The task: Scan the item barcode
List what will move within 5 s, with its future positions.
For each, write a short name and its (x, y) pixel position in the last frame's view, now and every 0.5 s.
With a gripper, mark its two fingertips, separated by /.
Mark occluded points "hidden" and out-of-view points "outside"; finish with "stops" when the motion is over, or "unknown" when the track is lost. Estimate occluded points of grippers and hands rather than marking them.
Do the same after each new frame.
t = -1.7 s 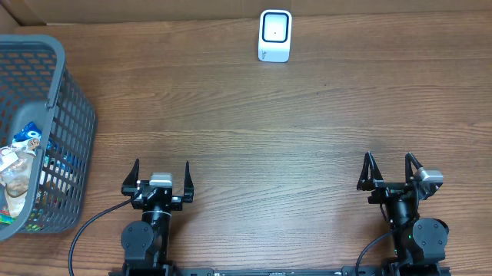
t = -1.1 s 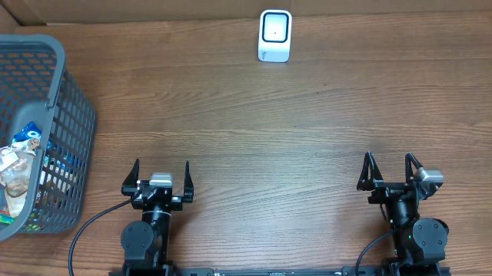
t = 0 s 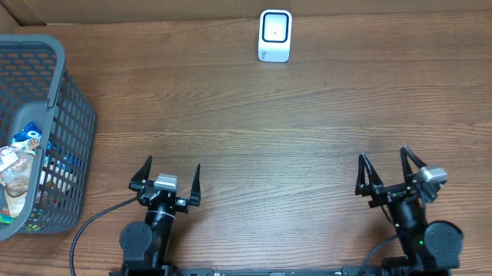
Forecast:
beige and brown snack pouch: (15, 178) (15, 178) (15, 178) (15, 178) (15, 178) (15, 178) (15, 178) (16, 174) (17, 151) (50, 91) (147, 80)
robot's left gripper: (154, 158)/(196, 165) (142, 134)/(188, 145) (130, 85)/(180, 94) (135, 74)/(178, 74) outside/(4, 103) outside/(10, 145) (6, 191)/(30, 157) (40, 179)/(43, 176) outside (27, 59)/(29, 58) (180, 98)/(180, 98)
robot's right gripper: (362, 154)/(401, 147) (373, 133)/(417, 126) (374, 104)/(423, 99) (352, 91)/(394, 91) (349, 100)/(389, 100) (348, 109)/(387, 110) (348, 107)/(387, 109) (345, 107)/(384, 109) stops

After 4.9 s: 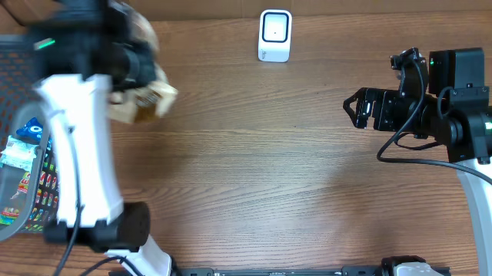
beige and brown snack pouch: (141, 73) (165, 98) (188, 123) (208, 143) (208, 143) (208, 143) (208, 143) (208, 143) (208, 143) (208, 145) (200, 167)
blue cookie pack: (46, 142) (46, 142) (46, 142) (46, 142) (47, 142) (48, 142) (53, 139) (23, 115) (87, 54) (191, 114) (212, 156)
light teal packet: (20, 153) hidden hidden hidden hidden hidden hidden (29, 157) hidden (29, 157) (29, 157)
robot's left gripper: (152, 80)/(153, 80) (201, 138)/(210, 137) (164, 87)/(204, 79) outside/(28, 63) outside/(17, 114) (42, 167)/(63, 139) (64, 162)/(67, 158) (24, 134)/(25, 133) (57, 69)/(58, 69) (198, 124)/(199, 124) (182, 160)/(213, 157)

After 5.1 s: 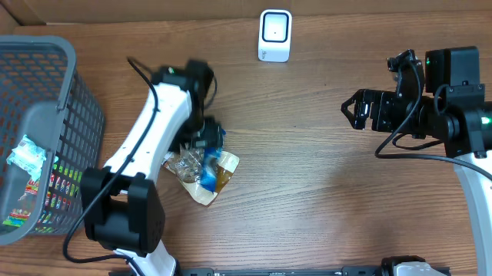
beige and brown snack pouch: (198, 170) (192, 168) stops
blue cookie pack: (212, 159) (234, 163) (244, 164) stops
light teal packet: (29, 157) (29, 157) (29, 157) (29, 157) (29, 157) (29, 157) (29, 157) (29, 157) (24, 125) (74, 61) (204, 92)
robot's left gripper: (182, 150)/(213, 146) (35, 80)/(76, 52) outside/(1, 123) (16, 172)/(37, 143) (42, 169)/(45, 165) (24, 176)/(49, 146) (29, 165)/(41, 151) (39, 161)/(40, 160) (11, 127)/(12, 127) (87, 31)/(87, 31) (213, 109)/(213, 109)

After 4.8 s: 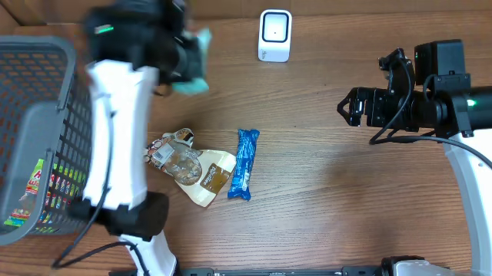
light teal packet: (193, 63) (225, 151) (223, 154) stops
green colourful candy bag: (42, 195) (42, 195) (42, 195) (42, 195) (42, 195) (42, 194) (41, 186) (54, 146) (138, 101) (218, 98) (284, 136)
robot's left gripper: (192, 74)/(192, 74) (220, 149)/(232, 148) (161, 78)/(201, 69) outside/(6, 123) (6, 192)/(25, 151) (49, 217)/(63, 181) (56, 201)/(56, 200) (31, 140)/(31, 140) (85, 73)/(85, 73) (226, 121)/(226, 121) (282, 145)/(282, 145)

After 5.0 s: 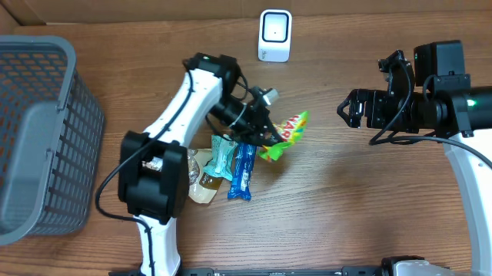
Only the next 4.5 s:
green colourful candy bag: (284, 136) (293, 131) (293, 133) (294, 132) (296, 131) (298, 133) (326, 153) (325, 154) (323, 148) (323, 146)
robot's left gripper: (282, 145)/(282, 145) (291, 140)/(291, 140) (290, 141)/(290, 141) (291, 140)/(291, 140) (295, 136)/(295, 136) (291, 130)/(292, 128) (261, 121)/(264, 117) (262, 125)/(265, 122) (262, 125)/(265, 122) (272, 126)/(272, 126)
robot's right gripper: (338, 111)/(376, 115) (317, 98)/(343, 101) (303, 103)/(320, 105) (299, 109)/(315, 110) (290, 112)/(301, 112) (301, 119)/(302, 119) (339, 135)/(339, 135) (338, 139)/(343, 142) (330, 100)/(362, 108) (330, 125)/(356, 123)

